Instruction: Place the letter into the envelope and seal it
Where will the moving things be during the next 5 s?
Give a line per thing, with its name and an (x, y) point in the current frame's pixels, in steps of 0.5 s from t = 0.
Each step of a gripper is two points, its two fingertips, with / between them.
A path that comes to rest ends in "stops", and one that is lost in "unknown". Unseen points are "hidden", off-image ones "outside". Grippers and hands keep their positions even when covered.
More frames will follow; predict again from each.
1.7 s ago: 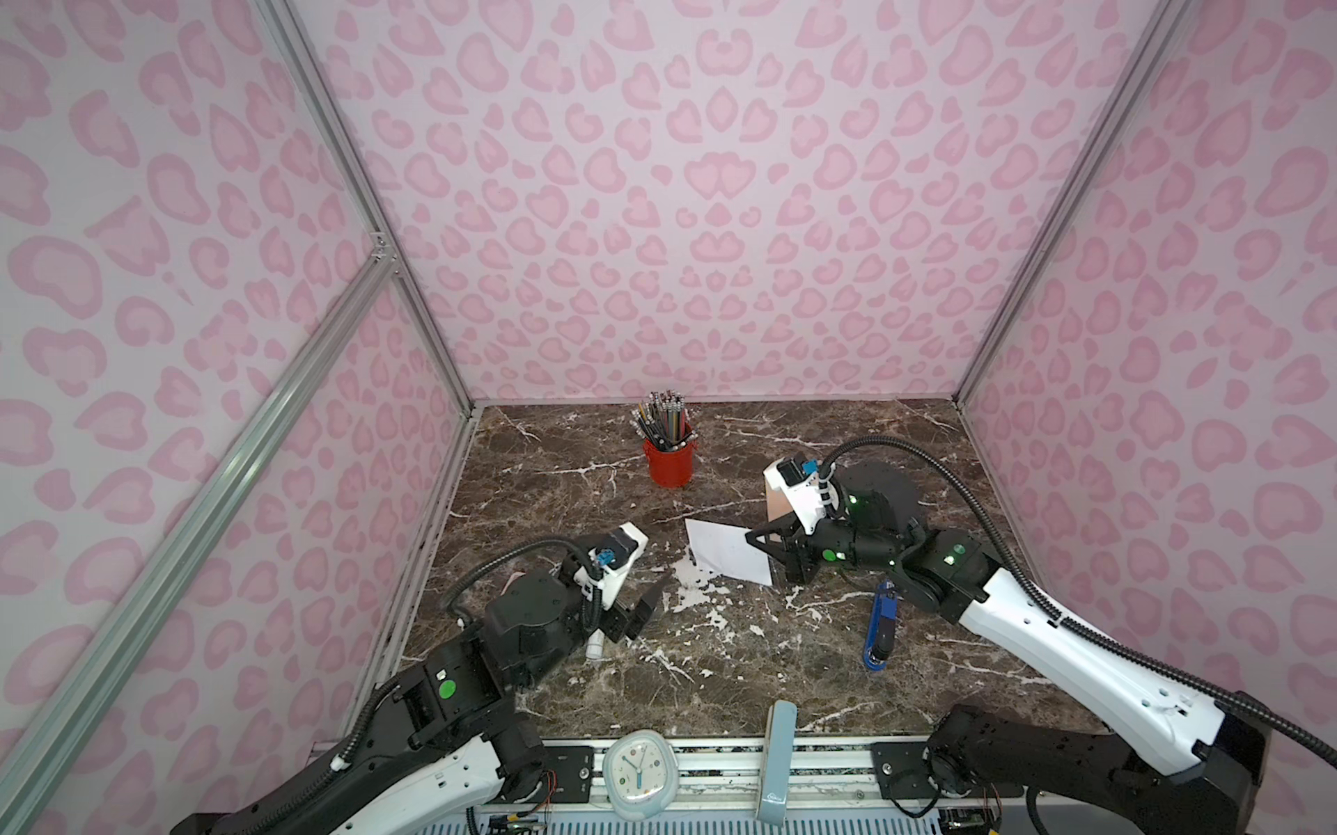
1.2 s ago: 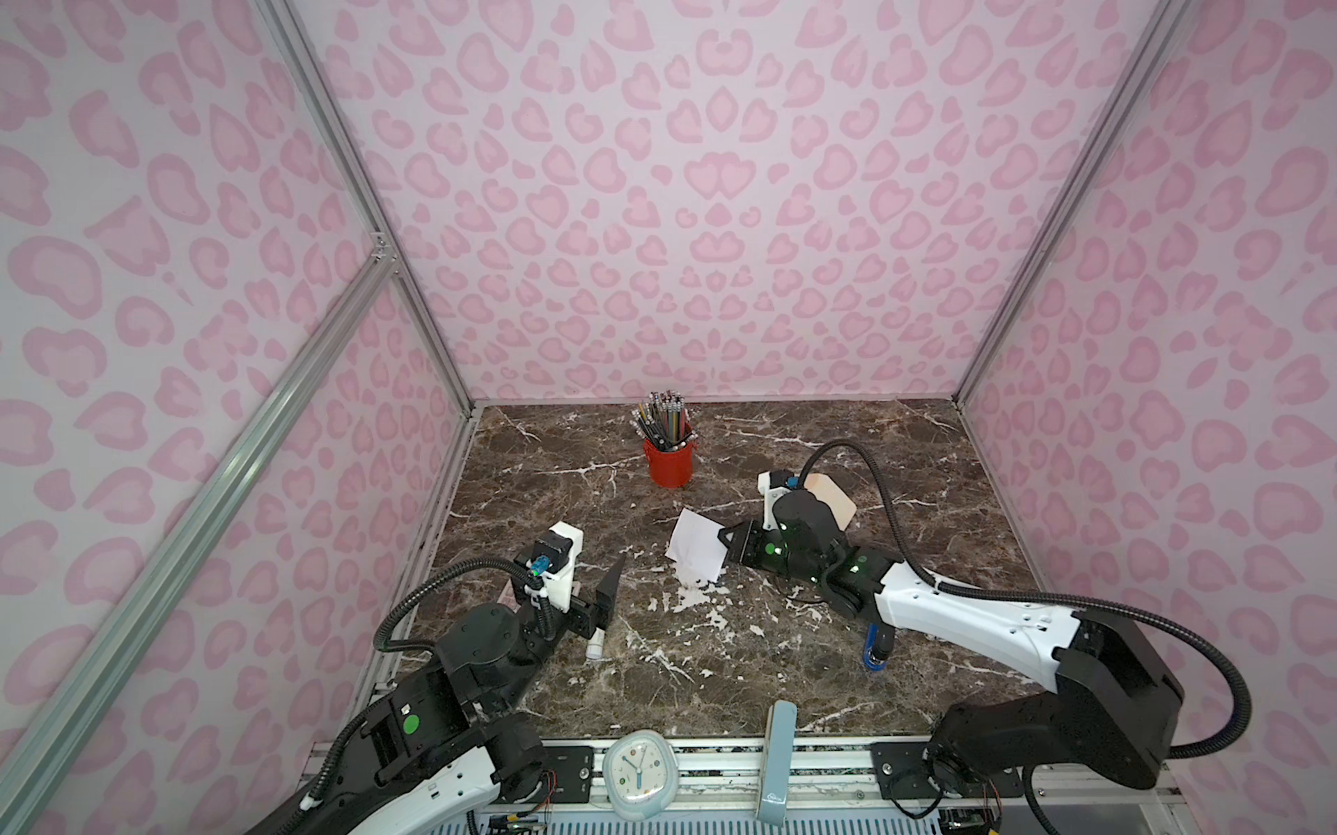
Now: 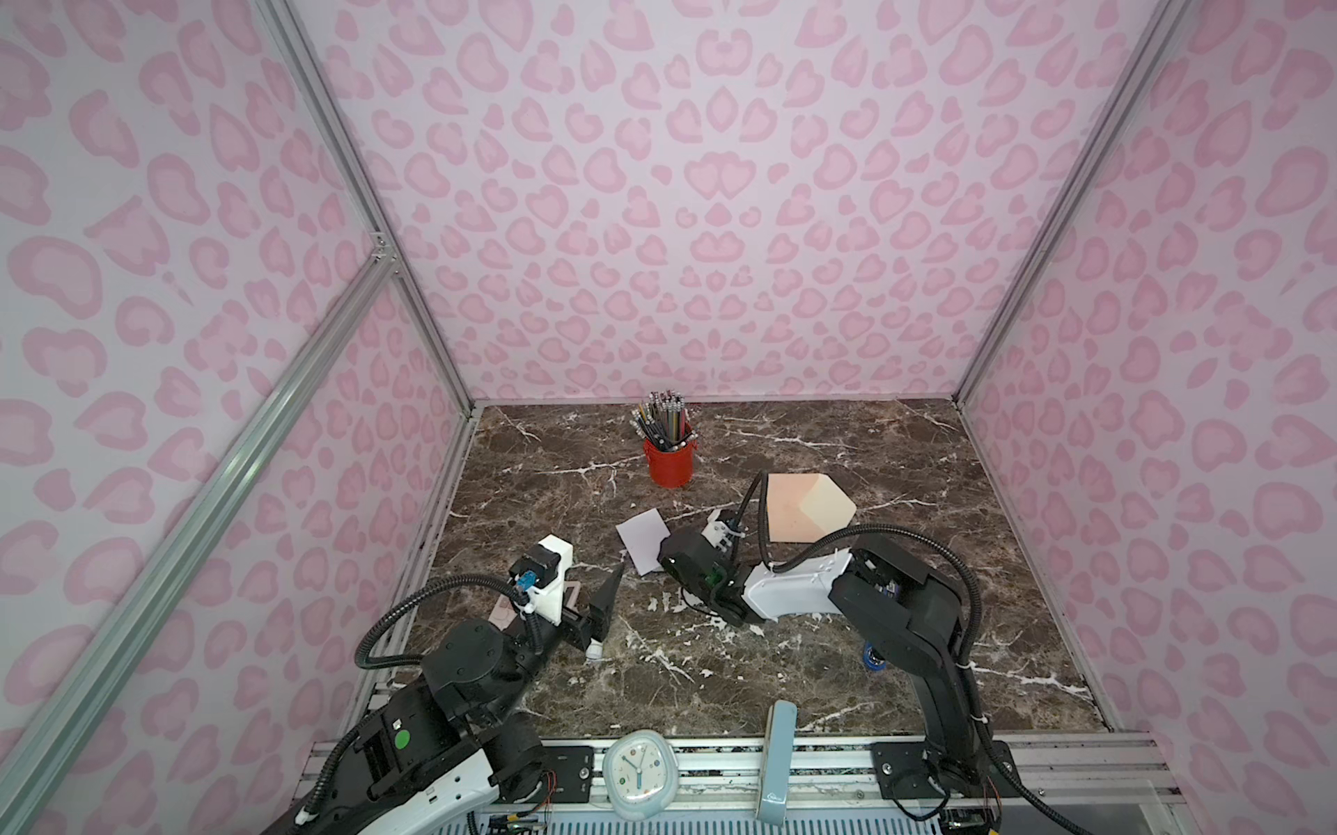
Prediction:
robot's left gripper: (573, 538)/(622, 563) (560, 542)/(610, 568) (557, 547)/(606, 570) (605, 549)/(634, 560) (606, 537)/(640, 549) (616, 534)/(656, 548) (708, 478)/(738, 485) (757, 481)/(779, 483) (763, 496)/(782, 496) stops
robot's right gripper: (664, 540)/(676, 552) (664, 543)/(682, 558) (669, 541)/(697, 561) (681, 546)/(708, 554) (695, 546)/(730, 548) (798, 510)/(830, 521) (860, 499)/(884, 519) (855, 482)/(872, 500) (849, 491)/(865, 505) (842, 494)/(855, 505) (843, 497)/(850, 504)

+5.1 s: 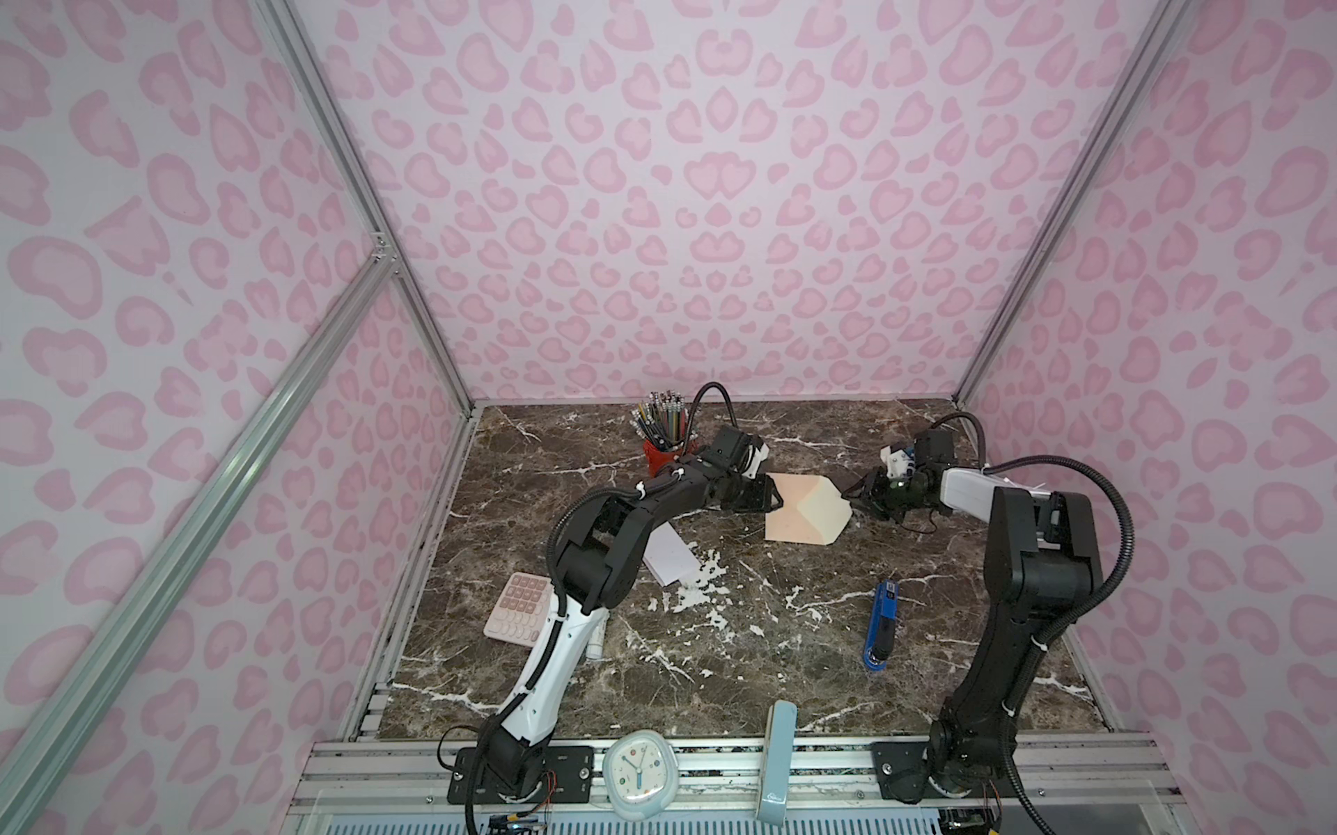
peach envelope: (804, 509) (806, 511) (806, 511) (813, 508) (823, 511) (794, 541) (750, 581) (748, 609) (752, 612) stops
robot's left gripper: (766, 504)/(782, 504) (768, 504)/(783, 503) (769, 503)/(784, 503) (767, 505)/(783, 504) (753, 501)/(773, 502) (696, 535)/(720, 539) (667, 551)/(692, 555) (673, 561)/(699, 565) (708, 588)/(732, 593) (712, 607)/(732, 610) (718, 605)/(735, 609)
robot's right gripper: (842, 496)/(850, 503) (846, 500)/(858, 511) (854, 514)/(858, 517) (857, 508)/(857, 508) (854, 490)/(854, 490) (805, 513)/(805, 513) (758, 547)/(759, 547) (788, 587)/(789, 588) (797, 596)/(797, 596) (808, 604)/(808, 605) (812, 605)/(812, 605)

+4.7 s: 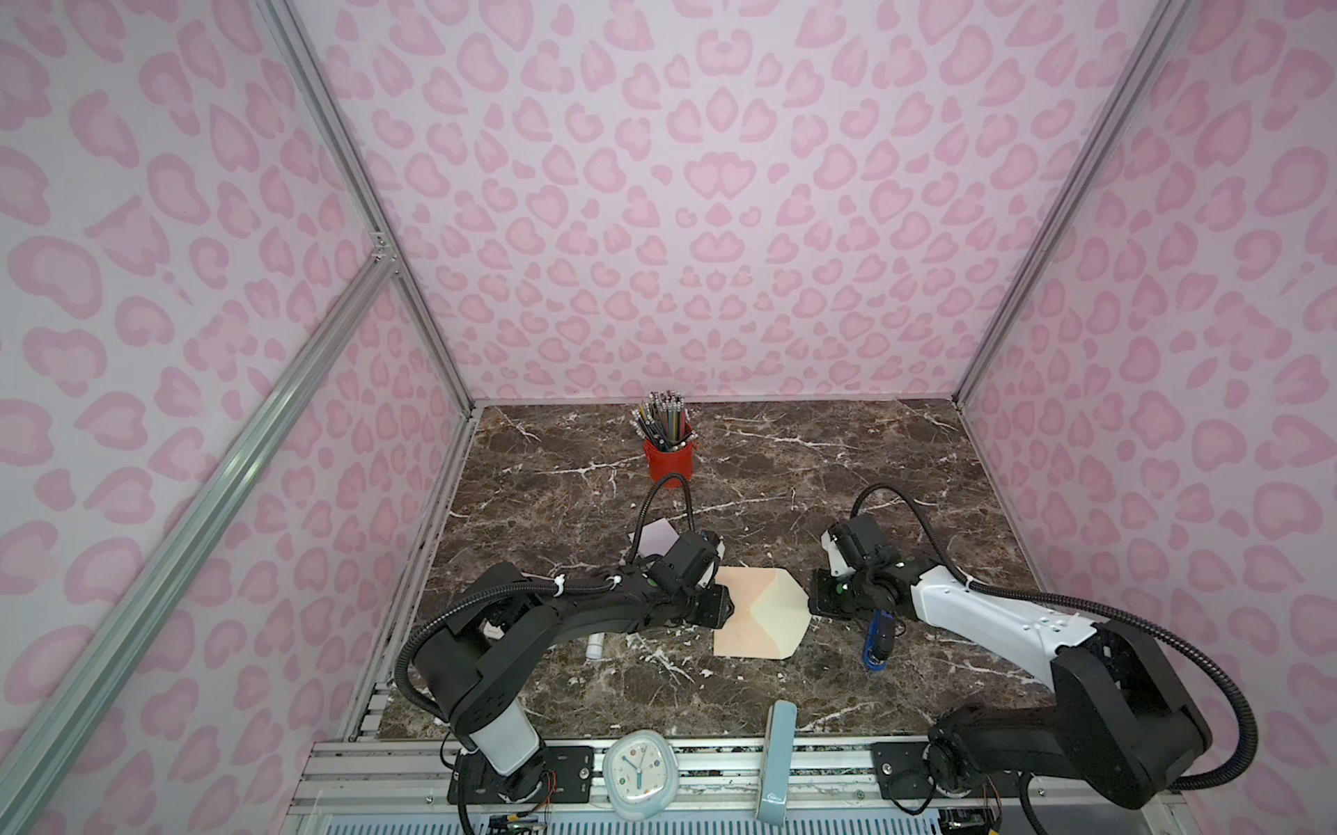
white folded letter: (666, 551) (666, 551) (666, 551) (666, 551) (666, 551) (666, 551) (667, 551) (666, 548) (658, 533) (672, 524) (686, 544)
robot's left gripper: (717, 607)/(734, 610) (718, 606)/(735, 609) (715, 603)/(734, 607) (700, 568)/(727, 573) (628, 576)/(660, 574) (637, 571)/(657, 565) (648, 565)/(664, 560) (656, 560)/(659, 559) (661, 540)/(662, 540) (667, 545)/(668, 545) (677, 565)/(678, 566)
robot's right gripper: (810, 604)/(811, 604) (806, 601)/(822, 603) (805, 593)/(835, 597) (806, 571)/(835, 575) (778, 579)/(807, 581) (770, 577)/(799, 578) (772, 577)/(800, 577) (774, 574)/(803, 575) (764, 567)/(788, 566) (746, 553)/(765, 548) (728, 553)/(742, 544)

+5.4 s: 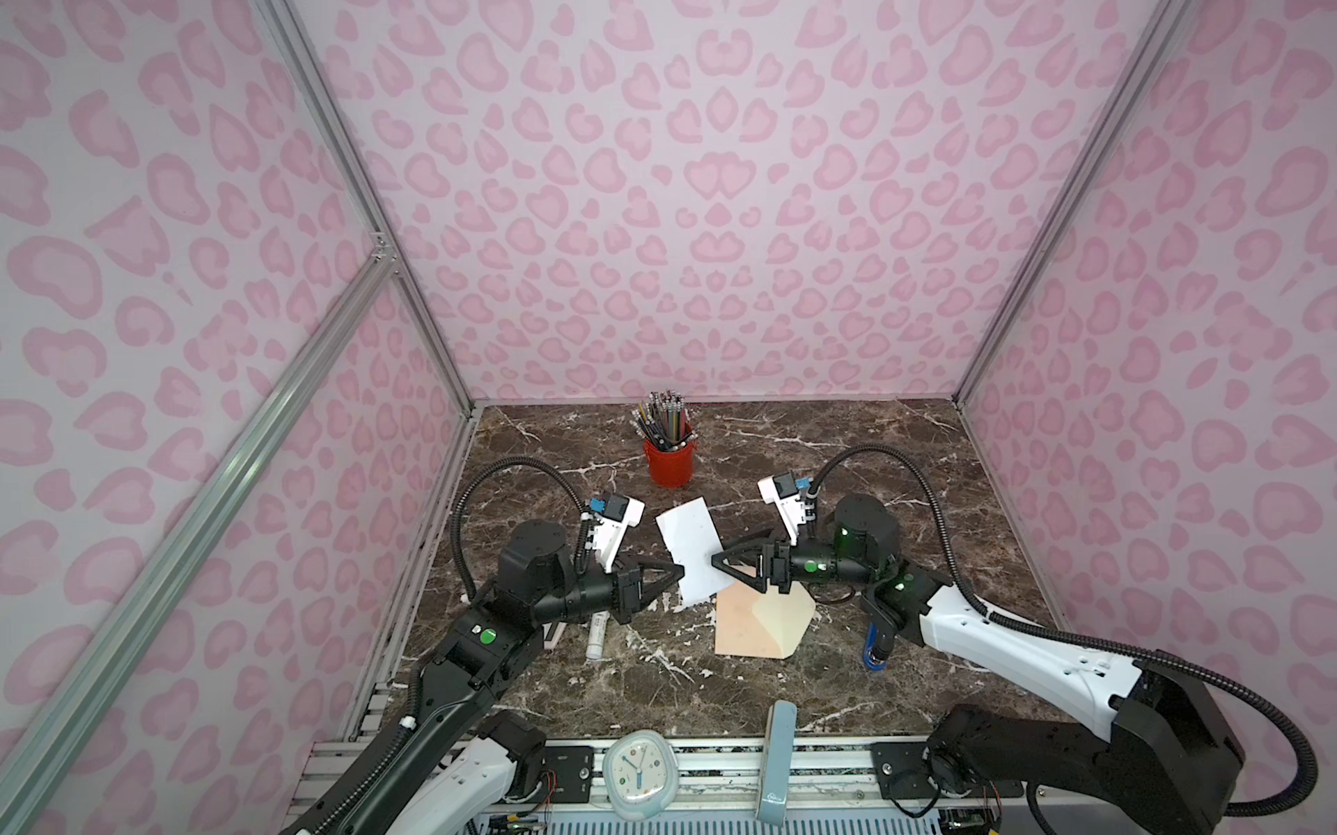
white folded letter: (694, 551) (700, 553) (704, 555) (706, 555) (744, 563) (782, 570) (812, 578) (808, 586) stops
robot's left gripper: (682, 570)/(683, 570) (684, 574)/(684, 574) (683, 573)/(684, 574) (683, 574)/(684, 575) (653, 556)/(679, 565) (690, 583)/(713, 587) (722, 598)/(740, 599) (733, 604)/(744, 604) stops
robot's right gripper: (713, 559)/(722, 547) (710, 557)/(714, 549) (704, 565)/(707, 559) (698, 570)/(700, 568) (738, 548)/(739, 548) (804, 581)/(805, 581) (797, 590)/(797, 591) (793, 600)/(794, 600) stops

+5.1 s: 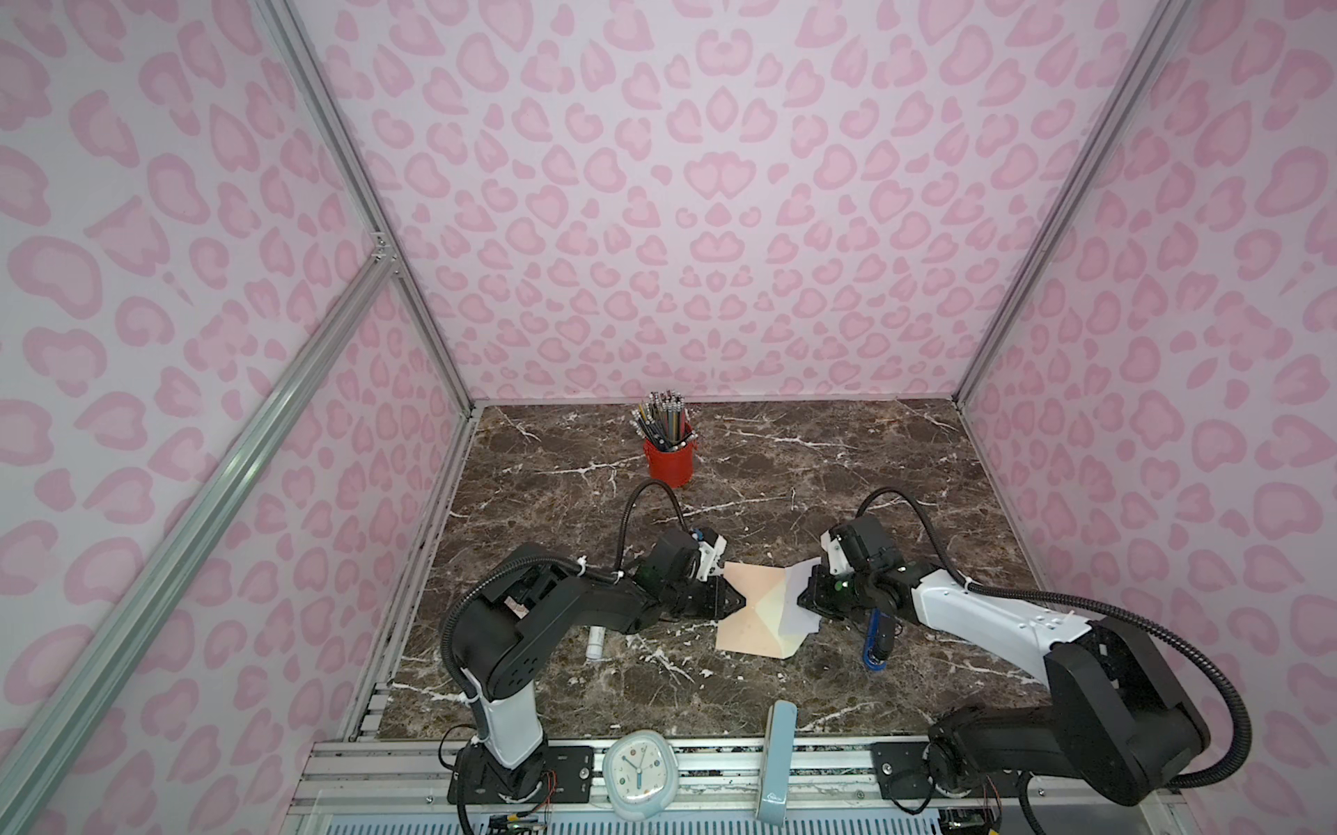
white folded letter: (804, 595) (803, 605) (801, 609) (792, 614) (782, 615) stops
robot's left gripper: (736, 603)/(744, 603) (737, 602)/(746, 602) (737, 602)/(746, 602) (737, 602)/(745, 602) (721, 603)/(729, 603) stops
robot's right gripper: (799, 602)/(801, 603) (800, 611)/(802, 612) (798, 619)/(798, 619) (790, 622)/(791, 621) (777, 620)/(777, 620) (765, 617)/(766, 617) (763, 626)/(766, 626) (762, 621)/(775, 624) (769, 608)/(783, 613) (768, 601)/(779, 607) (787, 604)/(789, 605)

